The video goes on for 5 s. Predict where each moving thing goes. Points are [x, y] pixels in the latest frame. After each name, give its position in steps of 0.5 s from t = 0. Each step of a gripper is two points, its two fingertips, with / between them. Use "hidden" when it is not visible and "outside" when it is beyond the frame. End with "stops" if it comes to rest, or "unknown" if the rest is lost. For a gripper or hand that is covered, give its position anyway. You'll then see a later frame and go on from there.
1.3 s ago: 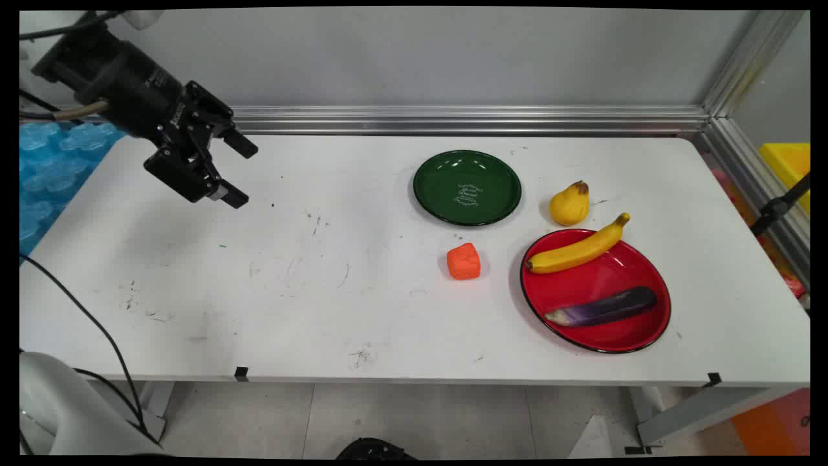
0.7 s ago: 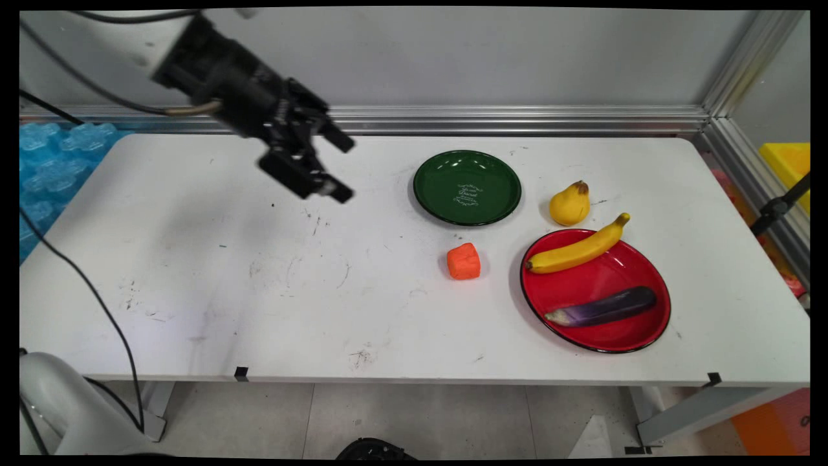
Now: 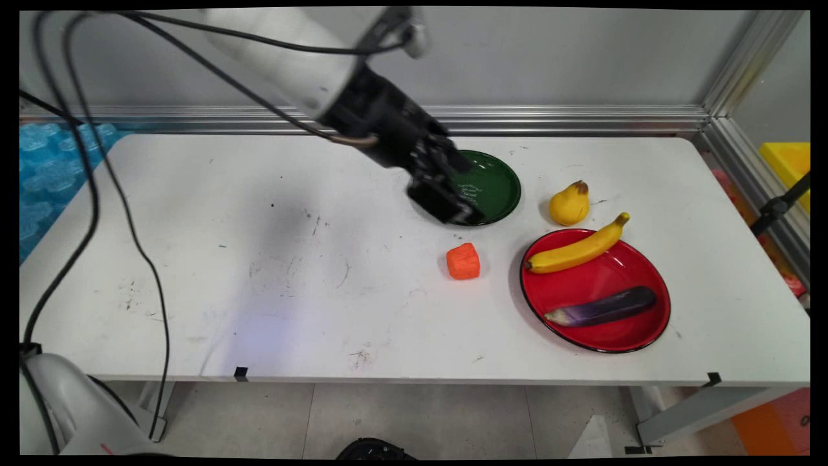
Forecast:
purple eggplant: [604, 308] [604, 308] [604, 308] [604, 308] [603, 308] [602, 307] [602, 305] [593, 288] [543, 272] [472, 273] [441, 285]
black robot gripper: [480, 219]/[470, 168] [539, 250]/[525, 200] [569, 281]/[556, 236] [594, 310]/[582, 270] [595, 313]/[587, 279] [597, 317]/[591, 288] [597, 318]/[595, 294] [585, 301]/[583, 278] [528, 284]/[530, 259] [450, 285]/[459, 260] [418, 297]/[430, 272]

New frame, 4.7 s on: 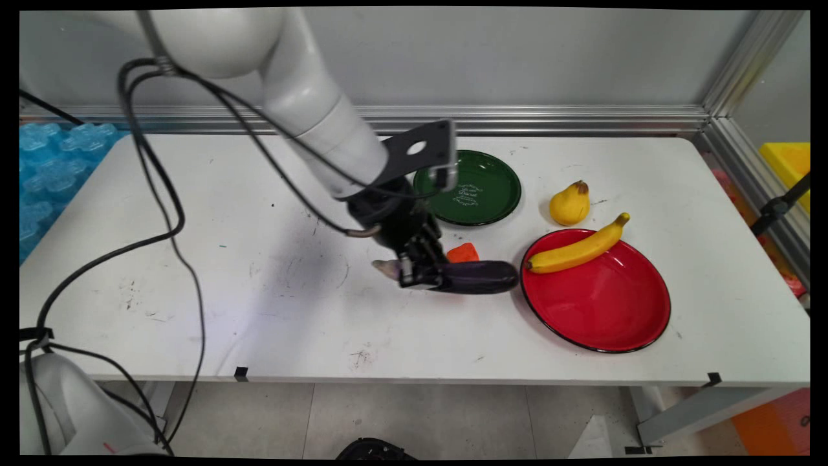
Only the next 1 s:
purple eggplant: [449, 276] [437, 290] [451, 302]
black robot gripper: [426, 287]/[436, 263] [415, 302]/[426, 277] [430, 314]/[440, 290]

